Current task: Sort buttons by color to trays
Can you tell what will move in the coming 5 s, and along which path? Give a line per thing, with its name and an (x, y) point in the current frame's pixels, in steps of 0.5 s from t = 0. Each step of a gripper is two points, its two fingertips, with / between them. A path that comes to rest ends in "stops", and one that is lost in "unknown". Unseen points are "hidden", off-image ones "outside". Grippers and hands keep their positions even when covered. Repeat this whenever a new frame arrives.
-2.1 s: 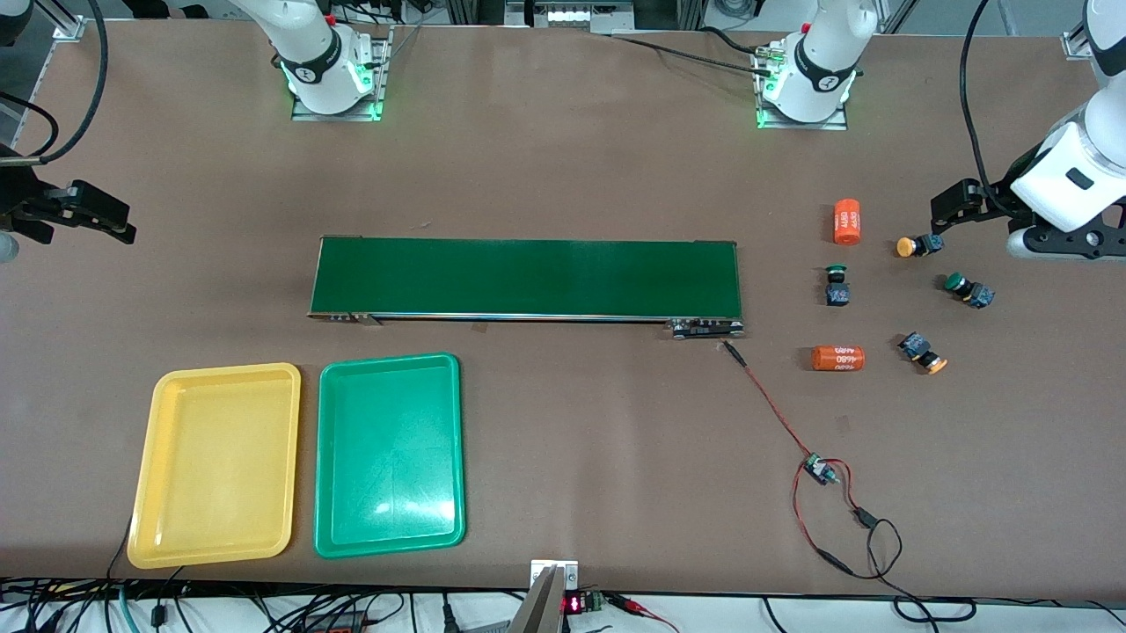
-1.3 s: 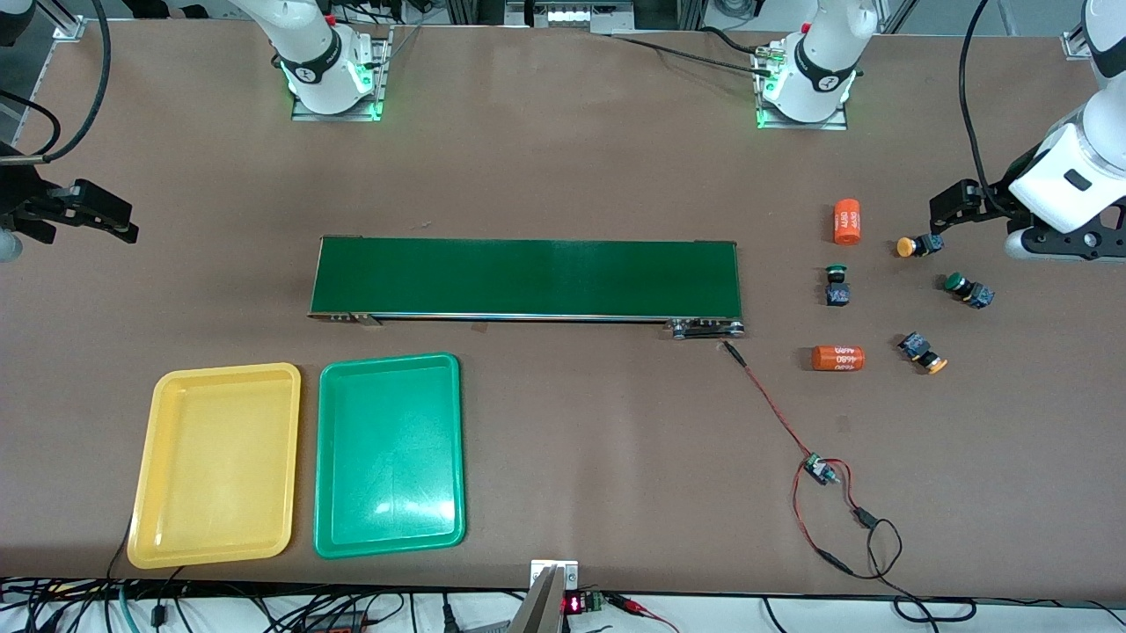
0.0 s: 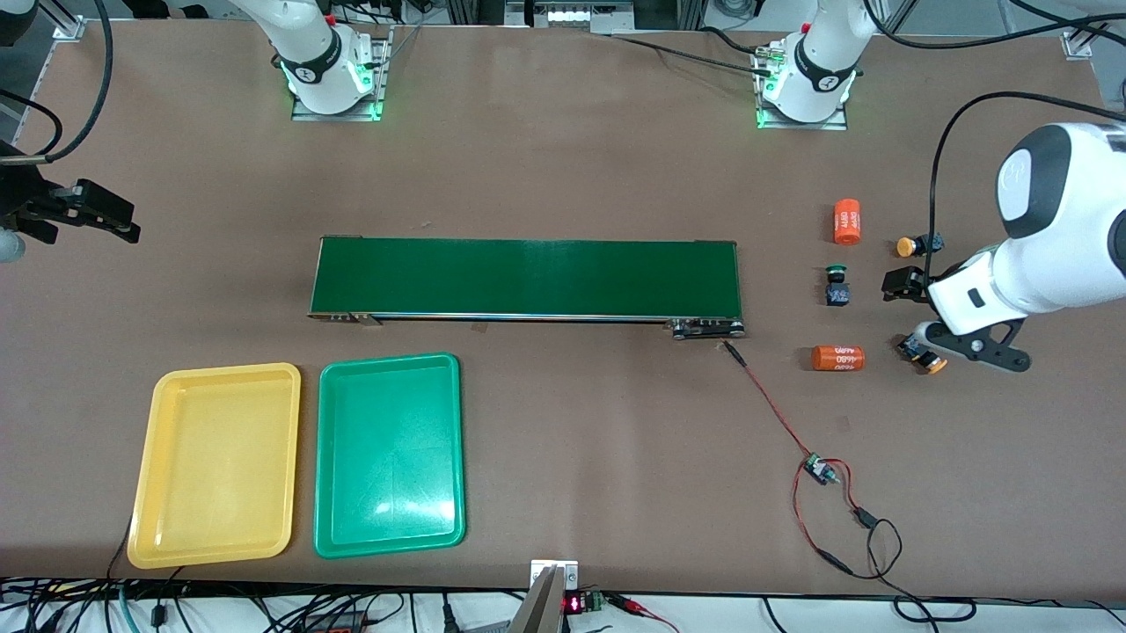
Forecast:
orange cylinder: (839, 357) (839, 357) (839, 357) (839, 357) (839, 357) (812, 324) (737, 285) (701, 271) (694, 271) (681, 264) (669, 274)
robot's left gripper: (888, 295)/(944, 315) (873, 310)/(909, 352) (853, 321)/(868, 368) (839, 333)/(851, 376) (834, 344)/(838, 367) (814, 322)/(814, 347) (736, 266)/(735, 291) (708, 257)/(708, 282) (707, 247)/(709, 294) (752, 241)/(779, 287) (818, 275)/(870, 296)

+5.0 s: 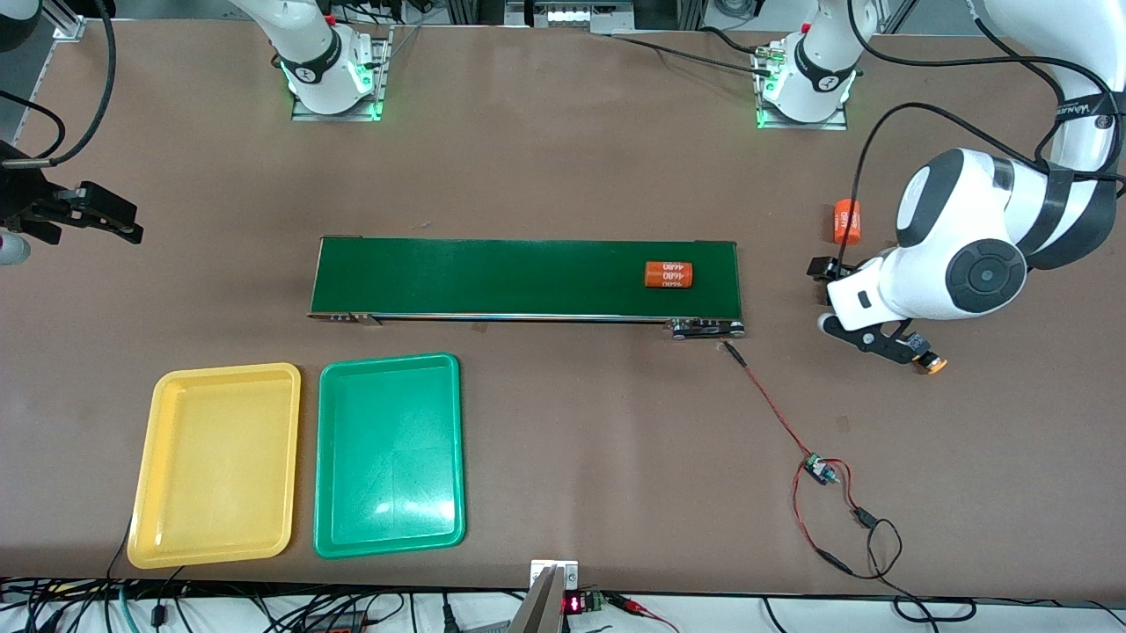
orange cylinder: (669, 274) (655, 278) (643, 277) (630, 275) (617, 274) (605, 274) (592, 274) (580, 274) (569, 274) (558, 274) (546, 274)
green push button: (838, 285) (838, 285) (838, 285) (838, 285) (837, 285) (833, 284) (804, 278) (704, 263) (694, 266) (690, 269) (678, 271)
robot's left gripper: (819, 275)/(870, 295) (844, 284)/(899, 297) (833, 291)/(880, 301) (811, 290)/(856, 295) (812, 283)/(849, 287) (824, 285)/(843, 287) (799, 277)/(819, 281) (703, 261)/(723, 266) (687, 266)/(726, 275) (715, 272)/(766, 282) (799, 312)/(855, 313)

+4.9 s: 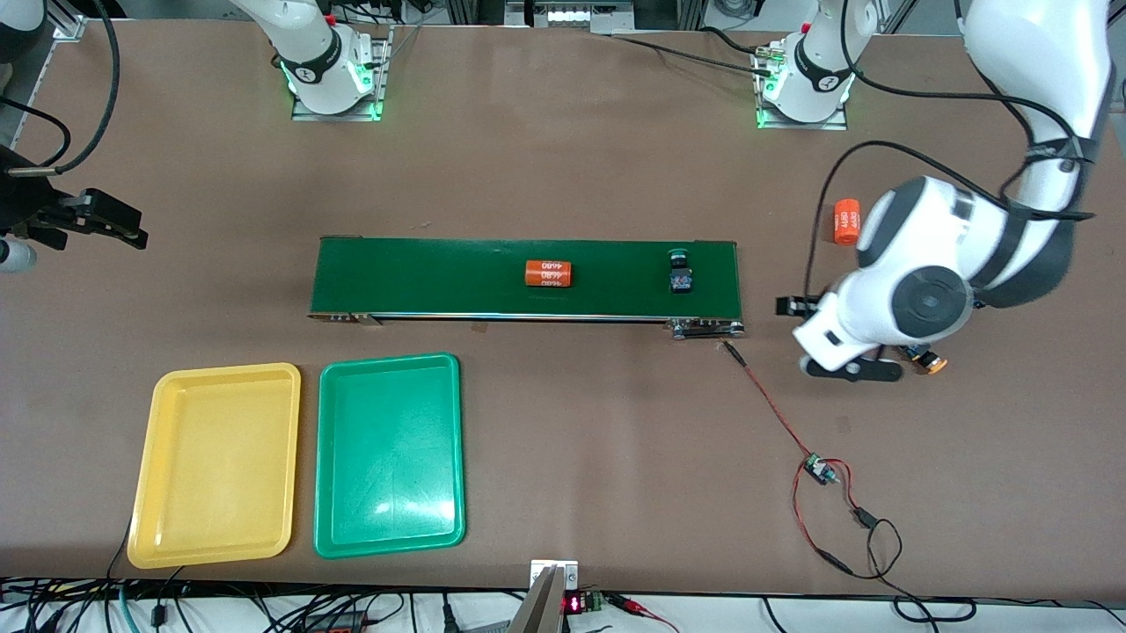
orange cylinder: (547, 274) (537, 274) (523, 273) (514, 273) (504, 273) (494, 273) (484, 273) (472, 273) (461, 273) (451, 273) (439, 272)
green push button: (679, 271) (669, 271) (657, 271) (646, 271) (636, 271) (627, 271) (616, 271) (605, 271) (595, 271) (584, 271) (572, 271)
yellow push button: (922, 353) hidden (922, 353) (922, 353) (922, 353) (921, 353) (909, 346) (890, 334) hidden hidden hidden
robot's left gripper: (789, 307)/(845, 310) (875, 342)/(932, 334) (911, 363)/(959, 343) (911, 366)/(951, 345) (906, 356)/(932, 342) (907, 353)/(924, 344) (903, 348)/(922, 340) (843, 319)/(866, 317) (726, 282)/(748, 283) (681, 269)/(714, 271) (726, 274)/(778, 273)
robot's right gripper: (67, 243)/(141, 243) (55, 242)/(128, 243) (76, 248)/(148, 248) (129, 261)/(191, 259) (233, 270)/(296, 263) (234, 282)/(295, 278) (234, 285)/(296, 282) (234, 285)/(296, 282) (273, 273)/(334, 272) (360, 243)/(421, 246) (426, 249)/(482, 253)

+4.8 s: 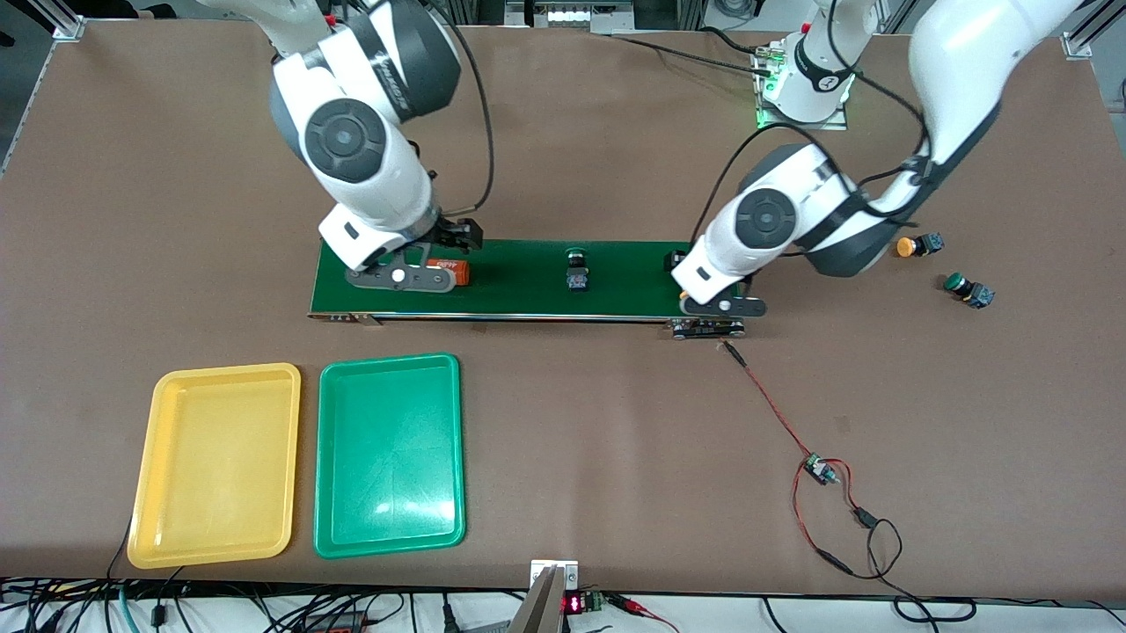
orange cylinder: (445, 273) (432, 271) (420, 271) (408, 271) (396, 271) (384, 271) (371, 271) hidden hidden hidden (322, 269)
orange cylinder: hidden (846, 222) (846, 222) (846, 222) (846, 222) (846, 222) (846, 222) (846, 222) (850, 224) (868, 261) (808, 291)
green push button: (577, 271) (565, 271) (553, 269) hidden hidden hidden (472, 336) (441, 354) (412, 378) (383, 406) (374, 418)
yellow push button: hidden (674, 280) (664, 280) (652, 279) (640, 278) (628, 278) (616, 278) (604, 278) (594, 278) (582, 278) (572, 278)
robot's left gripper: (682, 270)/(731, 271) (772, 271)/(825, 273) (801, 281)/(854, 287) (843, 292)/(895, 304) (851, 277)/(901, 288) (849, 233)/(896, 244) (826, 216)/(868, 228) (825, 216)/(862, 227) (837, 220)/(859, 227) (859, 265)/(883, 274) (795, 281)/(815, 300)
robot's right gripper: (405, 245)/(463, 249) (448, 251)/(503, 254) (504, 251)/(555, 256) (508, 264)/(556, 270) (510, 272)/(555, 278) (517, 284)/(538, 286) (496, 310)/(518, 314) (422, 361)/(444, 364) (404, 386)/(427, 388) (370, 417)/(392, 417) (365, 426)/(386, 424)

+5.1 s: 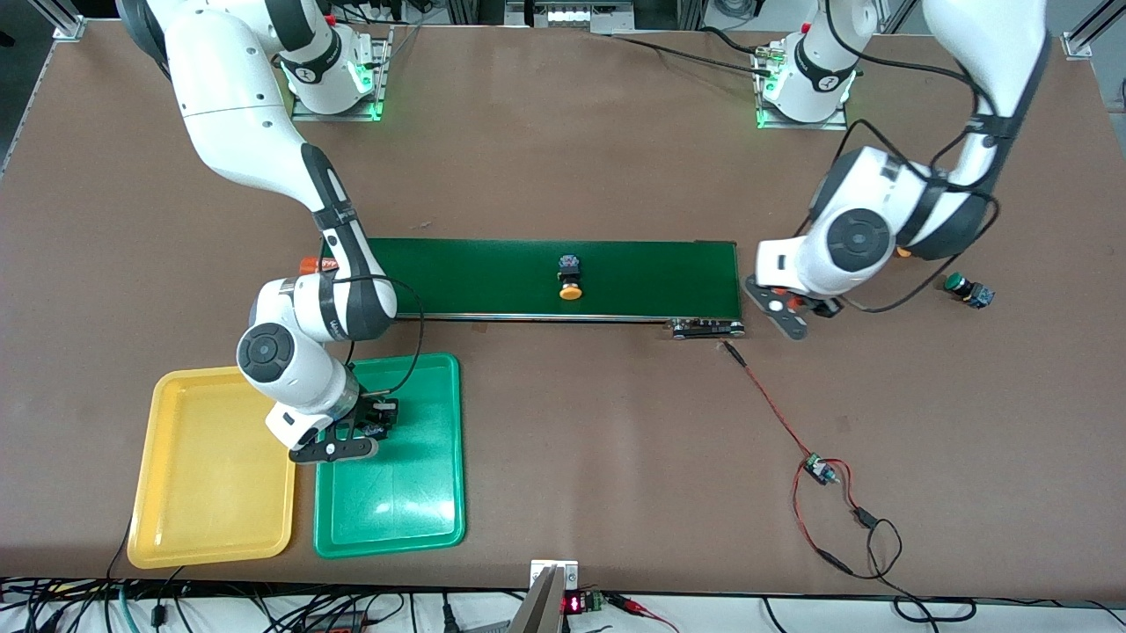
orange cylinder: (322, 269) (310, 271) hidden (271, 274) (271, 274) (271, 274) (271, 274) (271, 274) (271, 274) hidden hidden
orange cylinder: (795, 295) (716, 280) (696, 275) (676, 264) (665, 264) (658, 271) (648, 273) (637, 270) (626, 268) (616, 267) (606, 267)
yellow push button: (570, 278) (558, 278) (548, 278) (536, 278) (525, 278) hidden hidden hidden (494, 281) (438, 314) (375, 350)
robot's left gripper: (783, 280)/(801, 300) (712, 264)/(725, 287) (697, 255)/(716, 293) (755, 277)/(787, 319) (881, 304)/(928, 333) (946, 288)/(996, 303) (966, 304)/(1013, 295) (969, 307)/(1014, 293) (961, 301)/(1000, 277) (959, 289)/(981, 274) (955, 292)/(970, 281)
robot's right gripper: (364, 427)/(385, 425) (345, 426)/(391, 420) (343, 381)/(395, 381) (402, 328)/(455, 333) (456, 284)/(507, 293) (472, 255)/(522, 260) (466, 266)/(513, 273) (474, 274)/(504, 278) (483, 277)/(504, 281) (421, 324)/(442, 330) (333, 360)/(354, 362)

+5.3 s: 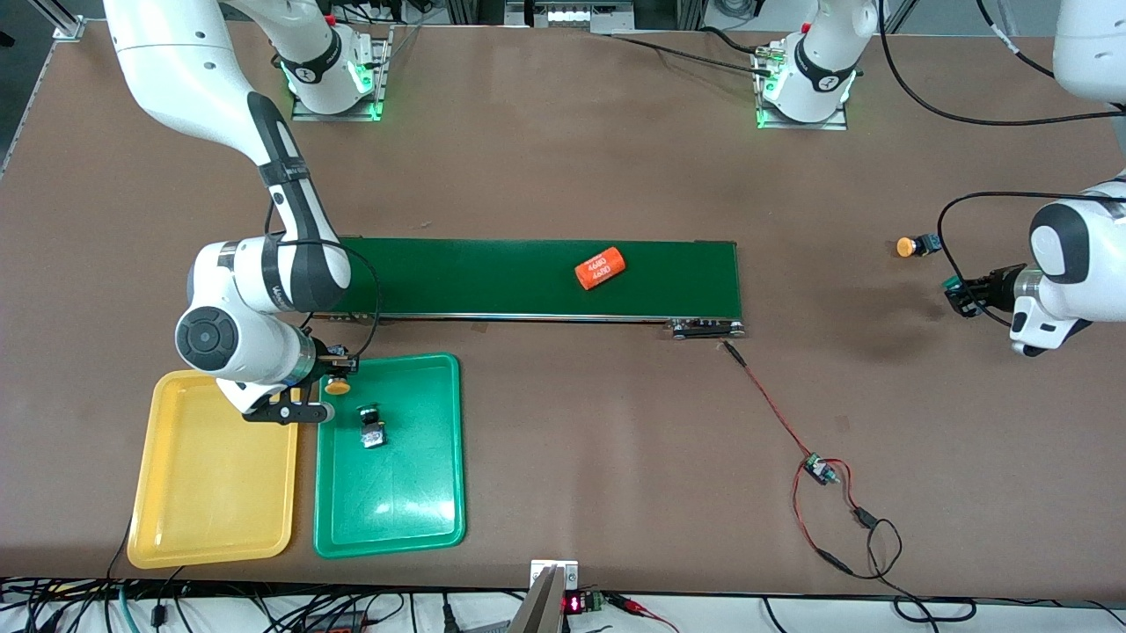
orange cylinder: (600, 267) (589, 267) (577, 267) (567, 267) (556, 268) (546, 271) (537, 271) (525, 271) (514, 271) (503, 271) (496, 271)
yellow push button: (336, 373) (310, 382) (282, 391) (263, 399) (256, 404) stops
green push button: (964, 294) (870, 286) (764, 277) (700, 274) (683, 277) (672, 278) (662, 278) (650, 278) (639, 278) (628, 278) (621, 278)
robot's left gripper: (948, 296)/(964, 287) (855, 287)/(874, 284) (748, 268)/(767, 268) (684, 271)/(703, 270) (684, 267)/(732, 267) (782, 277)/(838, 274) (884, 279)/(940, 283) (909, 274)/(962, 271) (931, 260)/(973, 279) (920, 229)/(946, 264) (918, 227)/(937, 266)
robot's right gripper: (325, 370)/(347, 370) (299, 380)/(321, 378) (274, 393)/(295, 389) (256, 409)/(276, 404) (243, 407)/(263, 402) (228, 414)/(275, 401) (226, 389)/(277, 376) (217, 332)/(276, 324) (196, 301)/(263, 298) (193, 302)/(261, 299) (198, 312)/(267, 308)

